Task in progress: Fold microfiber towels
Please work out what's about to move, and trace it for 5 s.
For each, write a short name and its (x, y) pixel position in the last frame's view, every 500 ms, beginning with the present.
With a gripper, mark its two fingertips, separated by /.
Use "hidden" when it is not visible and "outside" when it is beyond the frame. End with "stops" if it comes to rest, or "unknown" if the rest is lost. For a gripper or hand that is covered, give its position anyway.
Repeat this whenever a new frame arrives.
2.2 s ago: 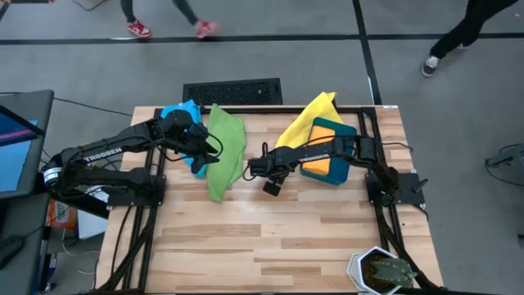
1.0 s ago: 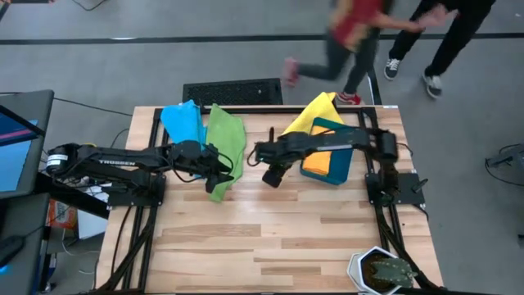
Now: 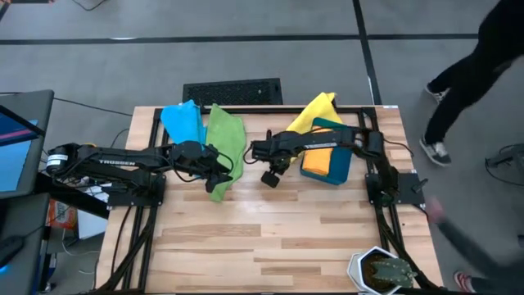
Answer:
yellow microfiber towel: (306, 129) (296, 132) (289, 137) (285, 136) (270, 158) (264, 172) (263, 171) (264, 168) (265, 168) (265, 169) (261, 172)
teal plastic bin: (328, 151) (322, 155) (320, 157) (319, 159) (313, 167) (310, 174) stops
folded orange towel: (318, 151) (313, 158) (309, 161) (309, 163) (306, 174) (305, 180) stops
robot's left gripper: (231, 171)/(233, 178) (244, 166)/(247, 173) (256, 166)/(260, 173) (265, 165)/(271, 170) (237, 177)/(240, 184) (237, 178)/(241, 185) (243, 194)/(249, 199) (251, 195)/(257, 200) (274, 192)/(279, 202) (275, 183)/(278, 191) (266, 190)/(266, 190)
robot's right gripper: (279, 171)/(279, 170) (275, 159)/(275, 158) (266, 154)/(266, 154) (261, 153)/(261, 153) (267, 187)/(267, 187) (256, 170)/(256, 170) (259, 142)/(259, 142) (293, 146)/(293, 146) (291, 142)/(291, 142) (294, 140)/(294, 140) (302, 138)/(302, 138)

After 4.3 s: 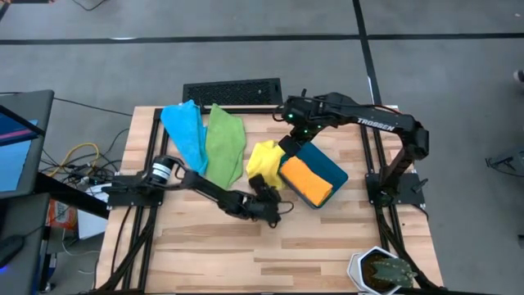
yellow microfiber towel: (266, 167) (262, 171) (259, 174) (255, 188) (254, 210) (256, 217) (263, 212) (273, 189) (270, 172) (268, 163) (262, 156)
teal plastic bin: (310, 175) (310, 174) (310, 173) (310, 177) (309, 184) (310, 185) (315, 173) (322, 150) (324, 143) stops
folded orange towel: (305, 180) (306, 180) (306, 180) (307, 186) (309, 195) (310, 196) (316, 182) (324, 158) (325, 151) stops
robot's left gripper: (275, 186)/(280, 195) (273, 188)/(273, 189) (240, 191)/(240, 191) (212, 197)/(212, 197) (206, 197)/(206, 197) (218, 205)/(218, 205) (243, 197)/(243, 197) (252, 159)/(252, 159) (246, 156)/(246, 156) (234, 150)/(234, 150) (222, 104)/(222, 104)
robot's right gripper: (294, 141)/(294, 141) (296, 138)/(296, 138) (306, 142)/(306, 142) (308, 198)/(308, 198) (302, 220)/(302, 220) (312, 224)/(312, 224) (321, 207)/(321, 207) (327, 163)/(327, 163) (320, 149)/(320, 149) (311, 149)/(311, 149) (313, 106)/(313, 106)

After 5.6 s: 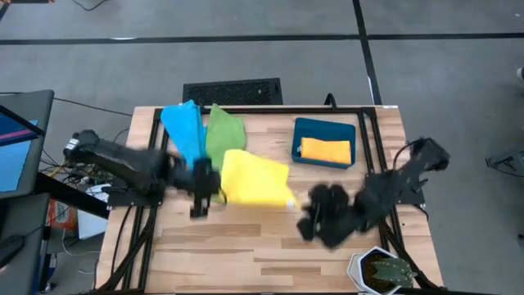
yellow microfiber towel: (255, 181) (256, 221) (257, 216) (257, 213) stops
robot's left gripper: (219, 196)/(219, 196) (217, 243)/(217, 243) (223, 223)/(223, 223) (223, 210)/(223, 210) (223, 197)/(226, 207) (228, 193)/(228, 203) (228, 197)/(228, 200) (228, 189)/(228, 189) (231, 186)/(231, 186) (231, 182)/(231, 184) (226, 182)/(228, 192)
robot's right gripper: (303, 208)/(303, 208) (302, 255)/(302, 255) (300, 211)/(300, 211) (295, 199)/(295, 199) (292, 199)/(292, 198) (292, 198)/(292, 198) (291, 196)/(292, 196) (296, 192)/(296, 192) (300, 195)/(300, 194) (295, 193)/(300, 188) (290, 202)/(298, 192)

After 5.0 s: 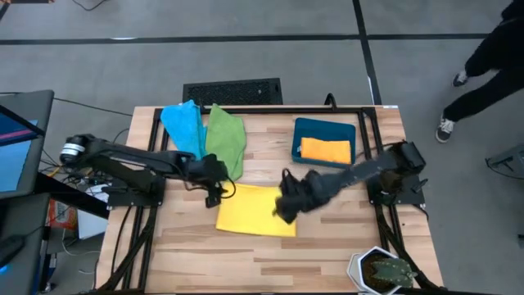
yellow microfiber towel: (257, 210) (258, 210) (259, 212) (260, 215) (261, 218) (265, 222) stops
robot's left gripper: (226, 182)/(228, 192) (231, 211)/(232, 216) (227, 231)/(227, 231) (227, 236)/(227, 236) (229, 241)/(229, 241) (228, 249)/(228, 249) (237, 219)/(237, 219) (243, 215)/(243, 215) (244, 202)/(244, 202) (240, 200)/(240, 200) (238, 200)/(238, 200)
robot's right gripper: (290, 202)/(298, 192) (288, 231)/(291, 224) (292, 235)/(293, 234) (299, 235)/(300, 234) (284, 242)/(284, 242) (293, 243)/(294, 242) (284, 211)/(284, 211) (281, 192)/(282, 192) (282, 192)/(283, 192) (282, 185)/(282, 185) (299, 188)/(299, 188)

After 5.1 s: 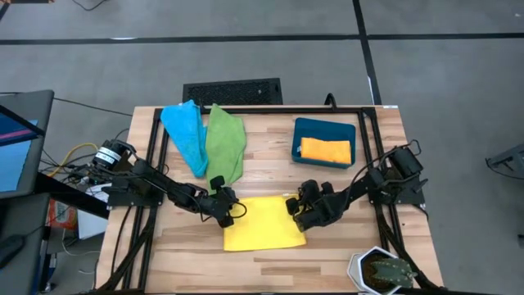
robot's left gripper: (238, 200)/(238, 200) (239, 201)/(239, 201) (239, 201)/(239, 201) (241, 197)/(241, 197) (240, 201)/(240, 201) (240, 205)/(240, 205) (236, 238)/(236, 238) (231, 255)/(231, 255) (221, 242)/(221, 242) (223, 238)/(223, 238) (243, 233)/(243, 233)
robot's right gripper: (299, 189)/(300, 189) (293, 185)/(293, 185) (293, 187)/(293, 187) (290, 184)/(290, 184) (289, 191)/(290, 191) (288, 191)/(288, 191) (288, 232)/(288, 231) (290, 231)/(290, 230) (296, 239)/(296, 239) (296, 244)/(296, 244) (294, 250)/(294, 249)

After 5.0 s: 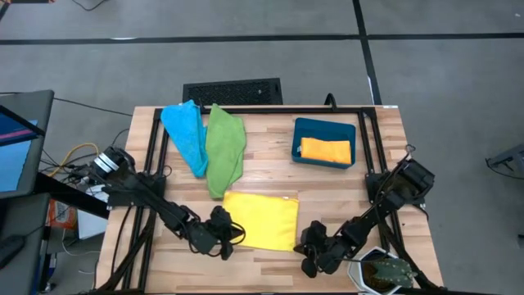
robot's left gripper: (243, 233)/(243, 233) (249, 236)/(249, 236) (273, 249)/(273, 249) (275, 252)/(275, 252) (273, 254)/(273, 254) (268, 250)/(268, 250) (267, 245)/(267, 245) (266, 245)/(266, 245) (266, 249)/(266, 249) (265, 248)/(265, 248) (261, 246)/(261, 246)
robot's right gripper: (294, 250)/(294, 249) (294, 250)/(294, 250) (295, 250)/(295, 246) (297, 252)/(296, 242) (295, 254)/(295, 246) (296, 249)/(296, 247) (296, 250)/(296, 248) (296, 250)/(296, 248) (295, 249)/(295, 247) (281, 245)/(280, 244) (266, 238)/(266, 237)

